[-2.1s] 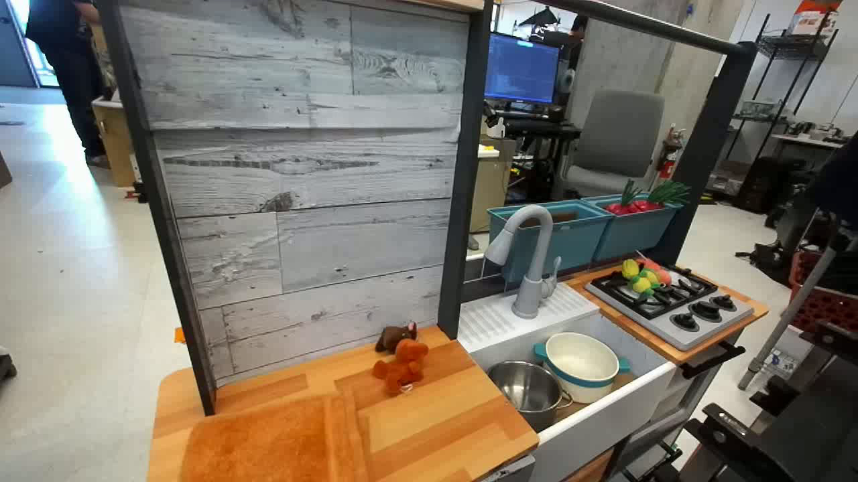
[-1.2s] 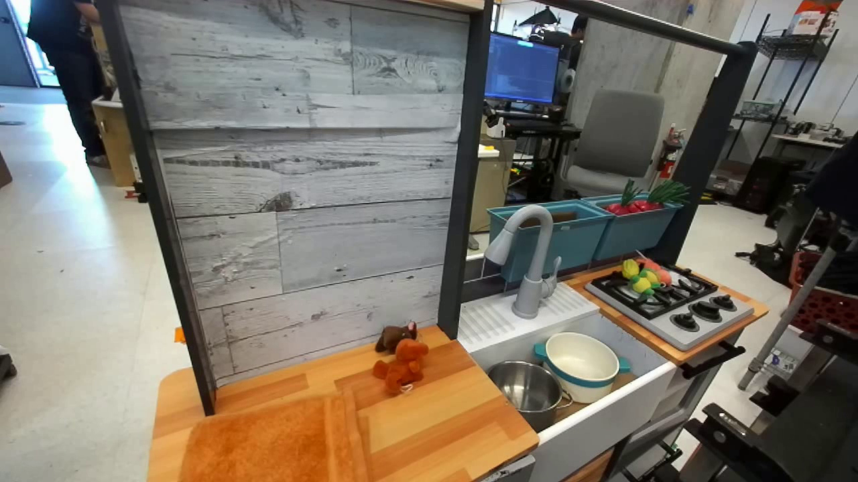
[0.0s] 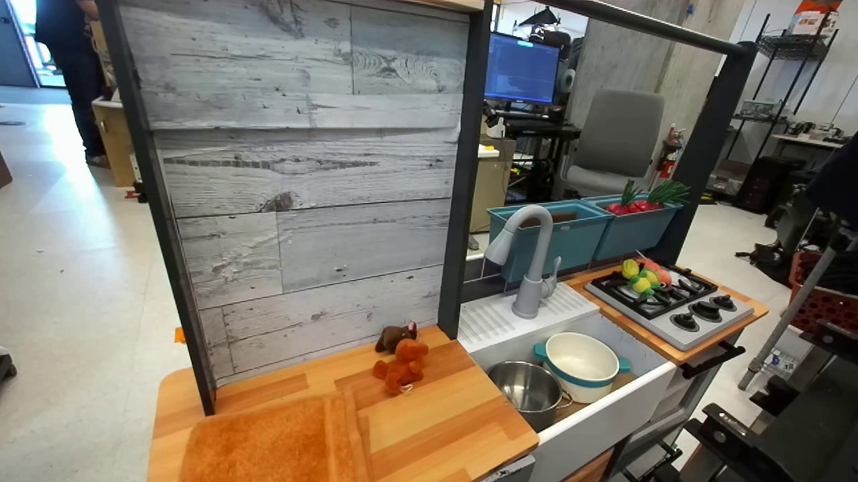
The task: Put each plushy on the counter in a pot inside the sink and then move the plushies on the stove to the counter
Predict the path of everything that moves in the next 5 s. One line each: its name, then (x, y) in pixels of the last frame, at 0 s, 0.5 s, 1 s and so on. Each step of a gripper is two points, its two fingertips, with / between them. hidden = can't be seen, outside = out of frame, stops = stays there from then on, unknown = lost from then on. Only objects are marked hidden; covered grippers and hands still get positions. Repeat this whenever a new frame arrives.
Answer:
gripper: outside outside (792, 24)/outside (753, 35)/outside (646, 177)/(562, 160) (632, 228)/(551, 223) (626, 235)/(543, 228) (511, 307)/(443, 286) (477, 347)/(414, 329) (510, 338)/(445, 336) (517, 314)/(459, 323)

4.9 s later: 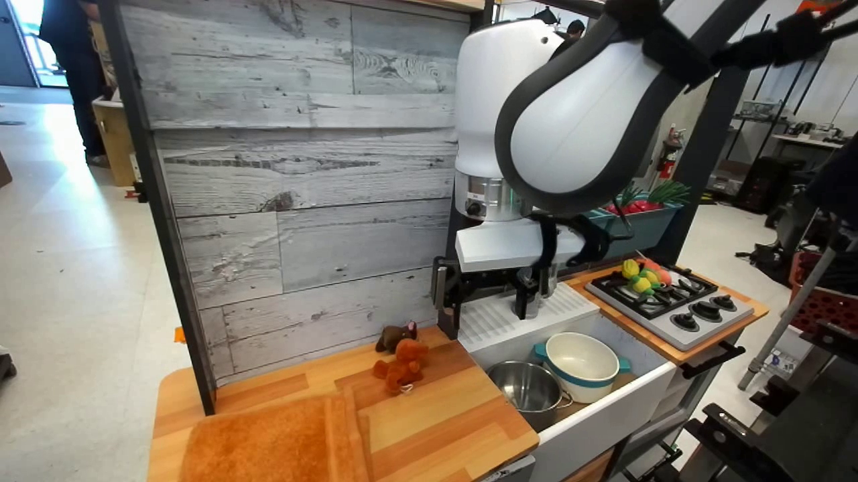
orange teddy bear plush: (401, 366) (401, 366) (401, 366) (401, 367) (445, 340) (501, 317) (511, 360) (518, 390) stops
gripper: (519, 315)/(460, 324) (502, 313)/(444, 318) (456, 342)/(397, 337) (430, 360)/(395, 356) (421, 353)/(412, 352) (521, 308)/(513, 306) (537, 341)/(528, 339) (533, 336)/(495, 325) (482, 312)/(428, 294) (449, 337)/(397, 329) (407, 329)/(356, 327)

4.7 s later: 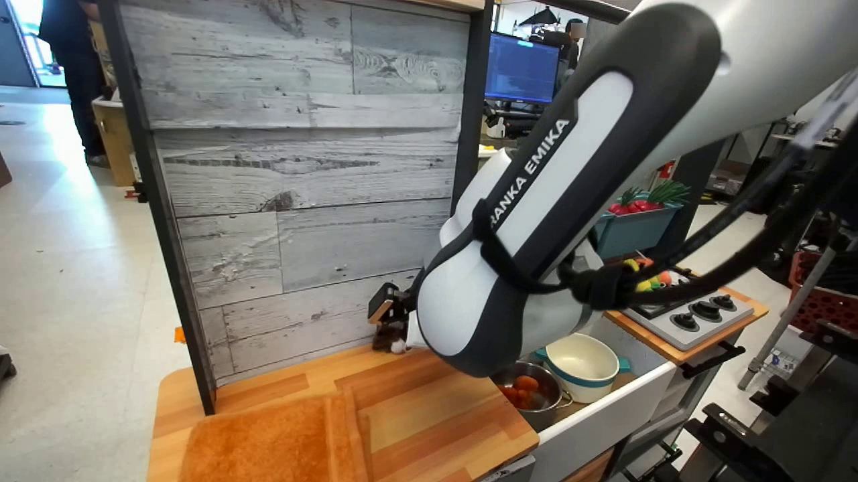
dark brown animal plush: (393, 339) (386, 342) (380, 345) (378, 349) (375, 353) (374, 355) (374, 355) (374, 355) hidden hidden (503, 316)
gripper: (436, 336)/(384, 330) (400, 331)/(350, 329) (385, 337)/(342, 329) (364, 336)/(348, 332) (369, 314)/(369, 314) (444, 306)/(412, 300) (439, 362)/(380, 362) (415, 357)/(359, 361) (383, 354)/(360, 355) (392, 354)/(381, 354) (500, 323)/(489, 322)

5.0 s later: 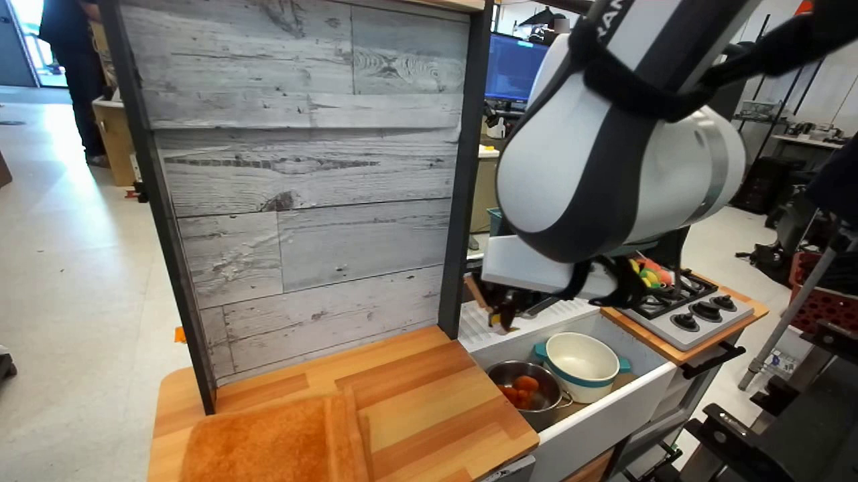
dark brown animal plush: (503, 316) (569, 321) (580, 339) (564, 361) stops
yellow toy corn: (630, 269) hidden hidden hidden (630, 269) (630, 269) (630, 269) (630, 269) (628, 268) (624, 270) (612, 272)
gripper: (500, 323)/(489, 322) (581, 321)/(571, 318) (593, 336)/(573, 326) (634, 322)/(577, 314) (706, 271)/(639, 281) (691, 273)/(629, 278) (697, 270)/(645, 263) (657, 270)/(614, 258) (652, 283)/(611, 271) (640, 280)/(613, 272) (616, 271)/(608, 268)

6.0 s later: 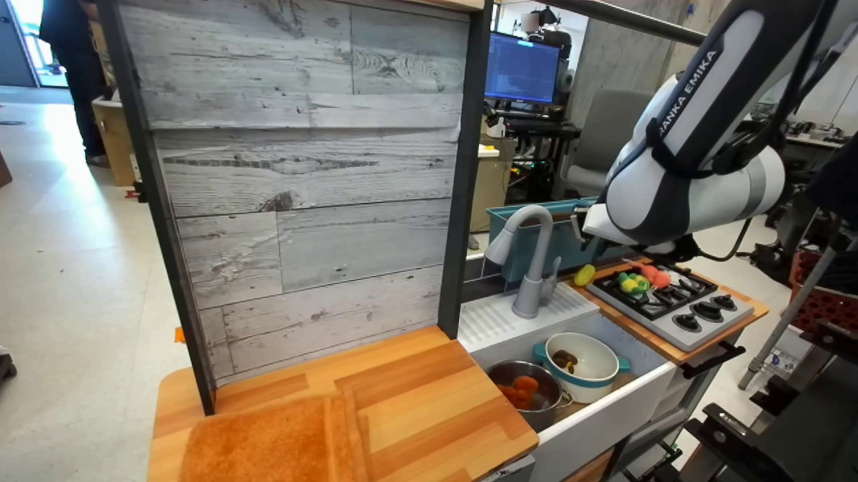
green and yellow dinosaur plush: (633, 284) (633, 284) (633, 284) (631, 284) (615, 281) (596, 295) (583, 327) (480, 317) (410, 314) (383, 331) (367, 354)
gripper: (597, 251)/(584, 247) (629, 265)/(595, 255) (670, 284)/(623, 272) (641, 288)/(620, 282) (626, 282)/(621, 280) (583, 285)/(578, 284) (589, 328)/(584, 328) (499, 318)/(493, 317) (406, 307)/(399, 305) (434, 320)/(400, 307) (516, 289)/(467, 276)

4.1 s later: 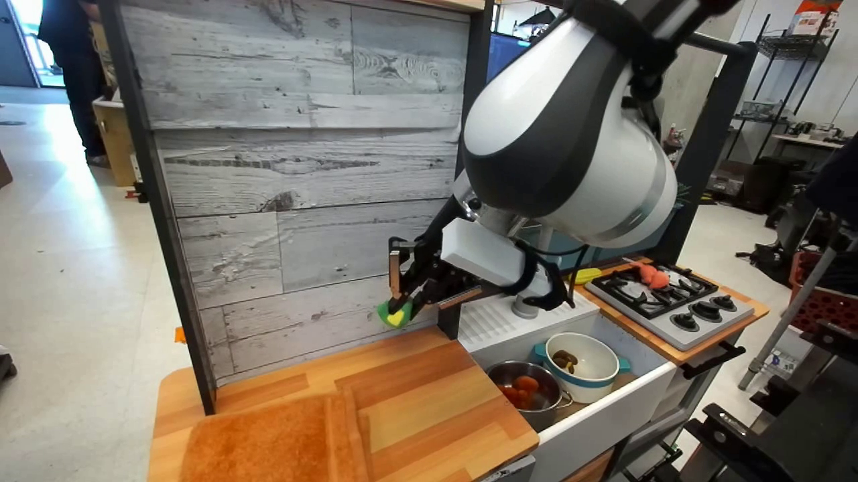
green and yellow dinosaur plush: (394, 313) (378, 337) (365, 357) stops
gripper: (408, 313)/(394, 309) (446, 316)/(405, 300) (547, 275)/(498, 263) (695, 249)/(641, 241) (723, 272)/(669, 260) (728, 285)/(674, 277) (743, 265)/(690, 268) (736, 253)/(691, 261) (709, 259)/(667, 267) (682, 272)/(652, 277) (658, 274)/(650, 275)

